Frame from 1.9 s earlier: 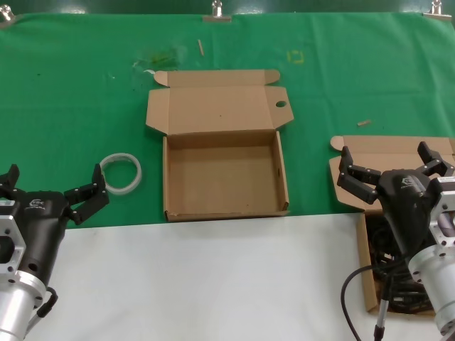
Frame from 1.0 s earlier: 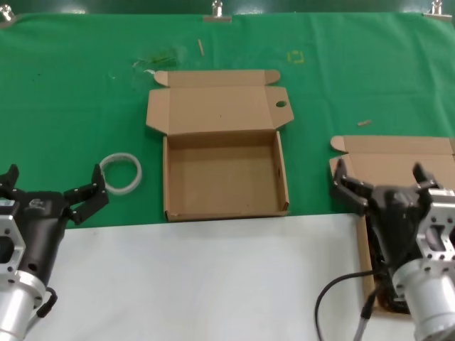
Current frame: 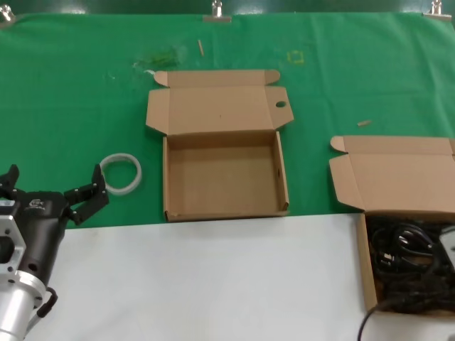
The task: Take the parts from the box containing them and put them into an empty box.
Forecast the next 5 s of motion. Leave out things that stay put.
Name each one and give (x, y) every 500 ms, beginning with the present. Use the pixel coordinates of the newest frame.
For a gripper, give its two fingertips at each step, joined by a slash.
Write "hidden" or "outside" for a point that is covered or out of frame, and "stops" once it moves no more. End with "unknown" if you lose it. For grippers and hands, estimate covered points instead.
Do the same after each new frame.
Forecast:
bundled black power cord: (434, 251) (434, 251) (434, 251) (434, 251) (434, 251) (434, 251) (432, 252) (433, 244) (435, 229) (416, 196) (325, 142)
robot's right gripper: (437, 261)/outside outside outside (445, 251)/outside (409, 263)/outside (400, 257)/outside (416, 256)/outside (434, 258)/outside (439, 243)/(448, 237) (442, 210)/(450, 204) (302, 133)/(310, 127)

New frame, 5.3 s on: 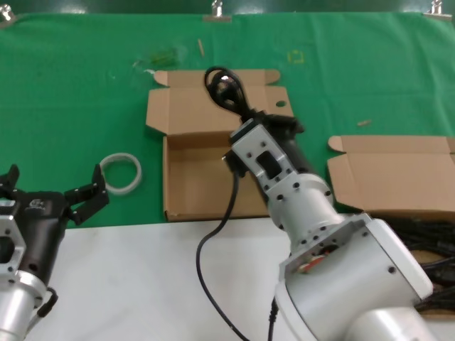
bundled black power cord: (244, 112) (239, 124) (234, 136) (229, 148) (227, 152) (225, 156) (217, 158) (203, 161) stops
robot's right gripper: (244, 123)/(252, 117) (243, 147)/(250, 141) (232, 148)/(239, 142) (227, 155)/(234, 149) (224, 159)/(231, 153) (224, 164)/(231, 158) (222, 166)/(233, 157) (215, 174)/(242, 152) (214, 176)/(259, 144) (235, 158)/(299, 131) (262, 142)/(333, 127)

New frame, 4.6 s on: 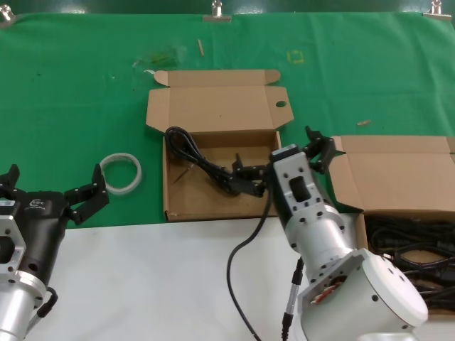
robot's right gripper: (240, 155)/(307, 130) (267, 140)/(340, 127) (293, 136)/(367, 132) (316, 141)/(388, 144) (326, 148)/(397, 153) stops

